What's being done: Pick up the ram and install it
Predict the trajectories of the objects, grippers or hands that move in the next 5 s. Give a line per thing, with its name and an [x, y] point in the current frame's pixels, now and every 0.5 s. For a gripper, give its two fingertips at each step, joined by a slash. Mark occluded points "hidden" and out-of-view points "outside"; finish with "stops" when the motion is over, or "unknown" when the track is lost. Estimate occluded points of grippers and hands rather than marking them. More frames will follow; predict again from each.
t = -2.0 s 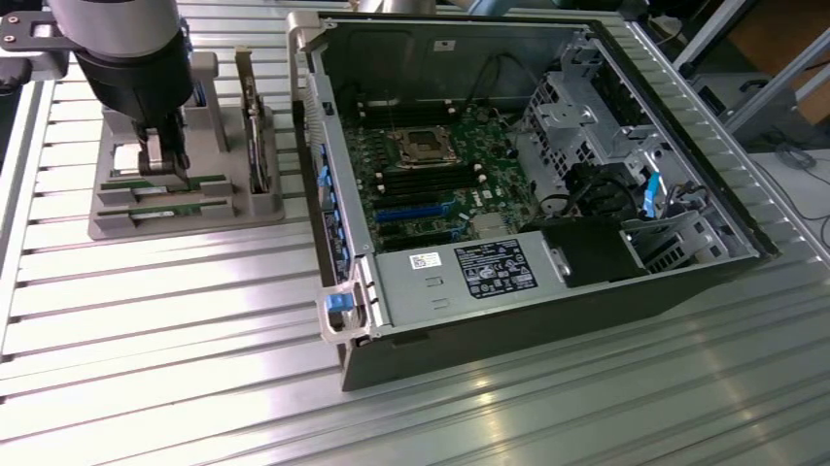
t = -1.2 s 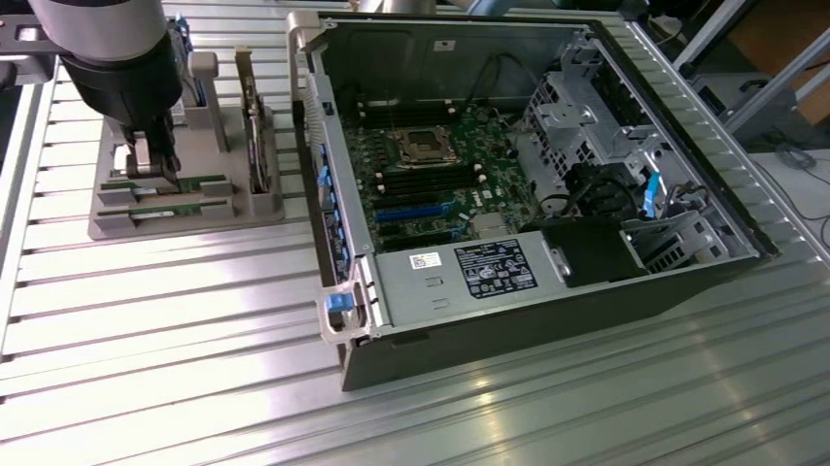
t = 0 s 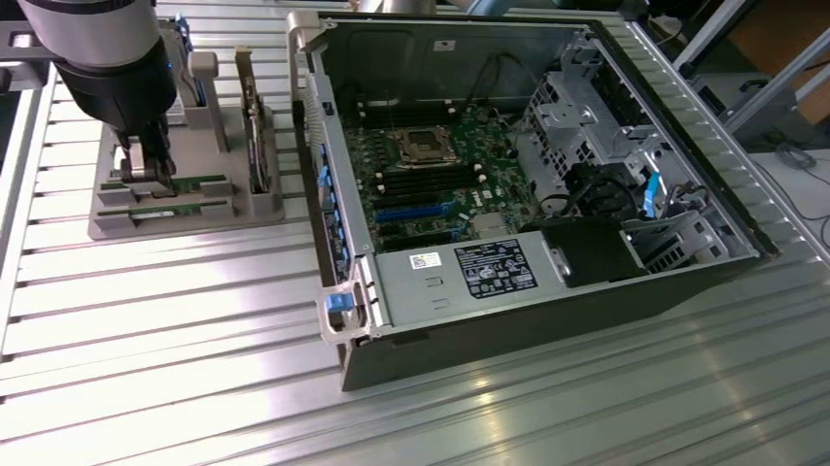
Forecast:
robot gripper: [163, 197]/[165, 188] [165, 199]/[166, 190] [166, 201]/[167, 192] [167, 202]/[168, 193] [167, 203]/[168, 194] [167, 204]/[169, 195] [168, 206]/[169, 197] [168, 208]/[169, 199] [168, 210]/[170, 201] stops

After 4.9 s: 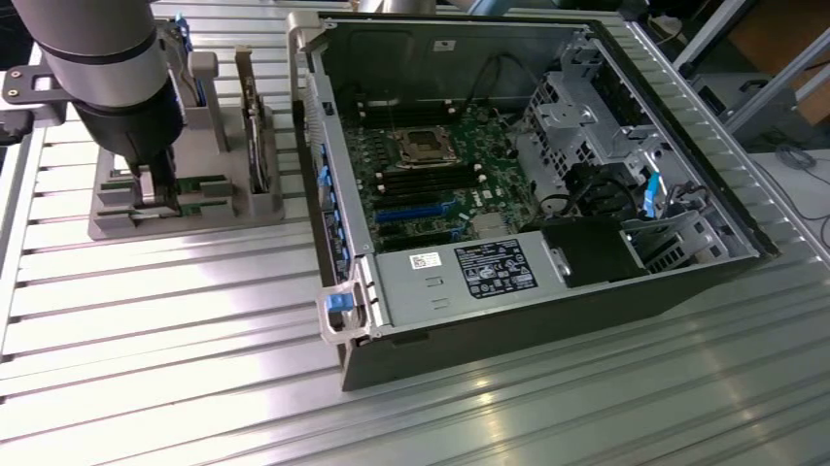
robot gripper: [170, 215]/[171, 206] [170, 215]/[171, 206] [170, 214]/[171, 205] [170, 212]/[171, 204] [170, 210]/[170, 203] [170, 208]/[170, 202] [169, 205]/[169, 199] [167, 201]/[167, 196] stops

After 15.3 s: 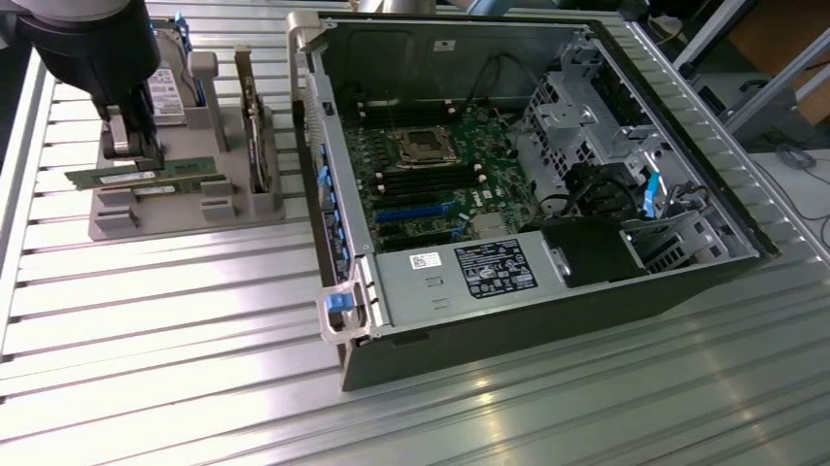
green RAM stick: [143, 173] [141, 172] [140, 170] [139, 168] [138, 166] [137, 164] [137, 163] [135, 160] [133, 158] stops
robot gripper: [150, 170]/[150, 164] [150, 168]/[150, 163] [149, 166]/[149, 161] [148, 164]/[148, 159] [147, 162]/[147, 157] [146, 161]/[146, 155] [144, 159]/[144, 154] [143, 156]/[143, 151] [141, 152]/[141, 147] stops

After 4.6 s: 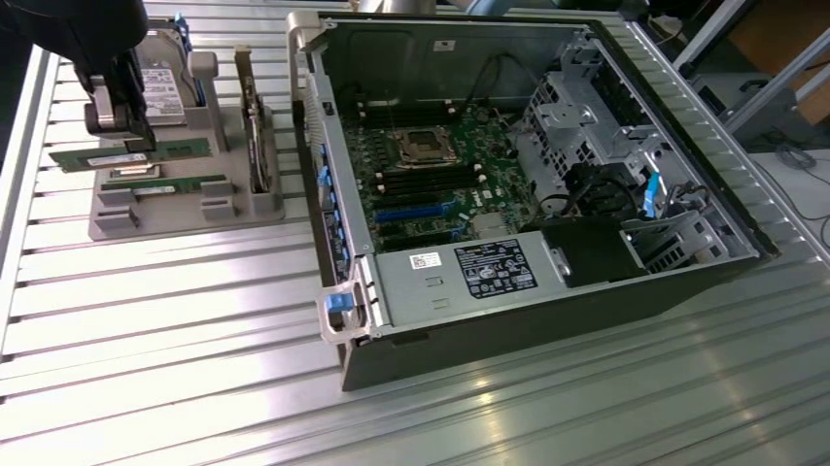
green RAM stick: [132, 155] [130, 153] [128, 150] [127, 147] [125, 144] [123, 141] [122, 139] [121, 137] [120, 135] stops
robot gripper: [140, 150]/[140, 145] [138, 148]/[138, 143] [137, 145]/[137, 140] [136, 142]/[136, 137] [134, 139]/[134, 134] [132, 136]/[132, 131] [131, 133]/[131, 127] [130, 131]/[130, 126] [129, 129]/[129, 124] stops

